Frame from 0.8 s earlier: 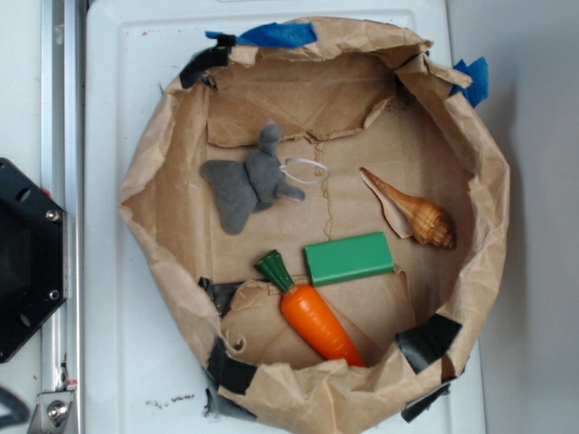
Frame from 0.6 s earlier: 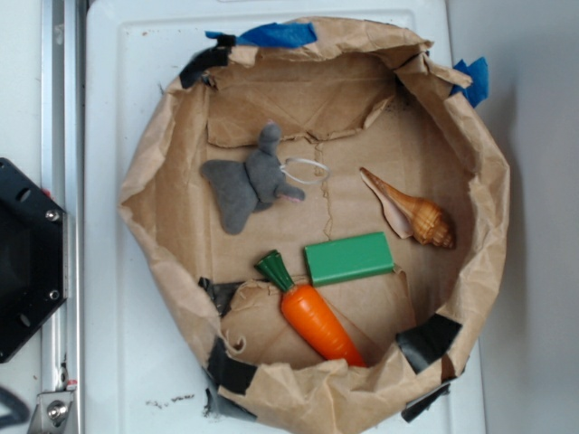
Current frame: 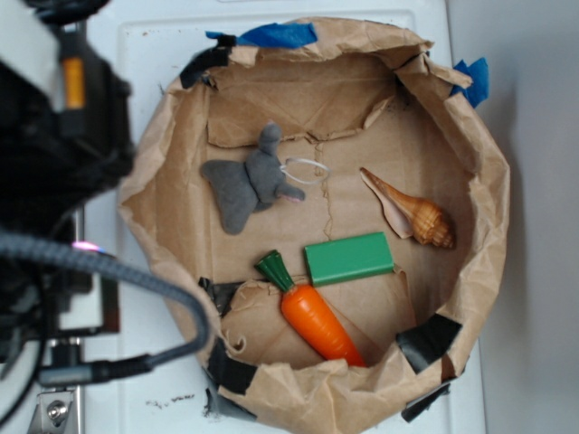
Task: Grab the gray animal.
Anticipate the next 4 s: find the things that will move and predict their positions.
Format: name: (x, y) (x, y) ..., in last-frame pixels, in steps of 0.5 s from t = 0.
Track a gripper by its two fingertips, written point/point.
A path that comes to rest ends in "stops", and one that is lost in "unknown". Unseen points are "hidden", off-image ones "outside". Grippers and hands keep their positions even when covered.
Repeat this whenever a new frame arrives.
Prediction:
gray plush elephant: (252, 183) (252, 183) (252, 183) (252, 183) hidden hidden (270, 169) (267, 169) (262, 171)
robot's right gripper: (93, 144)/(99, 292) (235, 152)/(246, 265) (268, 144)/(282, 239) (270, 143)/(283, 238) (257, 156)/(269, 241) (238, 161)/(246, 242) (276, 131)/(284, 209) (283, 139)/(292, 197) (278, 151)/(285, 201)

